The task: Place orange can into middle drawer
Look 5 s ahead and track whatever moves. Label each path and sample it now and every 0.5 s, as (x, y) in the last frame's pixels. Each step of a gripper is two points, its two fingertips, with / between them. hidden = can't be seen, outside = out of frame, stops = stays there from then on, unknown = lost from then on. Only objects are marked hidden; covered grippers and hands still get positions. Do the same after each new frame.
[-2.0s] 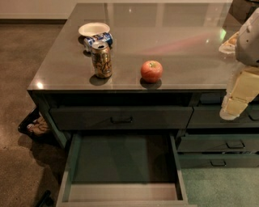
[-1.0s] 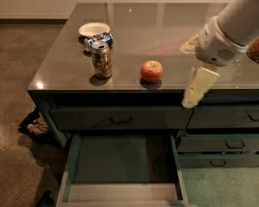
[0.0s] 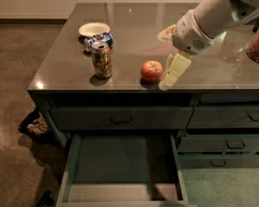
robot gripper: (159, 37)/(163, 87) (138, 26)/(144, 74) (118, 20)/(127, 67) (108, 23)/(119, 69) (101, 25)/(114, 70) (97, 28)/(109, 71) (94, 30)/(106, 72) (92, 37)/(101, 68) (92, 42)/(97, 62) (92, 41)/(97, 61) (92, 38)/(98, 59)

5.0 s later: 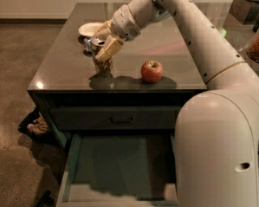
orange can: (102, 56) (111, 49) (125, 53) (133, 64) (136, 74) (142, 92) (149, 119) (148, 127) (141, 138) (134, 147) (130, 150)
robot gripper: (92, 38)/(98, 59) (101, 30)/(107, 52) (115, 31)/(122, 55) (122, 43)/(129, 67) (125, 51)/(133, 77) (130, 68)/(138, 97) (138, 99)/(144, 127) (138, 108)/(144, 134) (133, 120)/(138, 145) (127, 131)/(131, 155) (123, 135)/(126, 158)

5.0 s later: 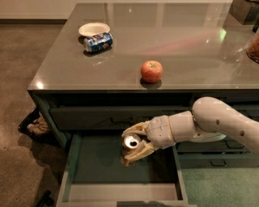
orange can: (130, 150) (129, 152) (128, 158) (123, 156) (122, 155) (122, 155) (123, 156) (123, 160) (124, 163) stops
robot gripper: (123, 135)/(126, 158) (122, 138)/(125, 161) (121, 145)/(124, 169) (116, 145)/(119, 167) (115, 145)/(117, 166) (116, 145)/(117, 165) (117, 147)/(117, 166) (119, 151)/(118, 169) (121, 156)/(119, 173) stops

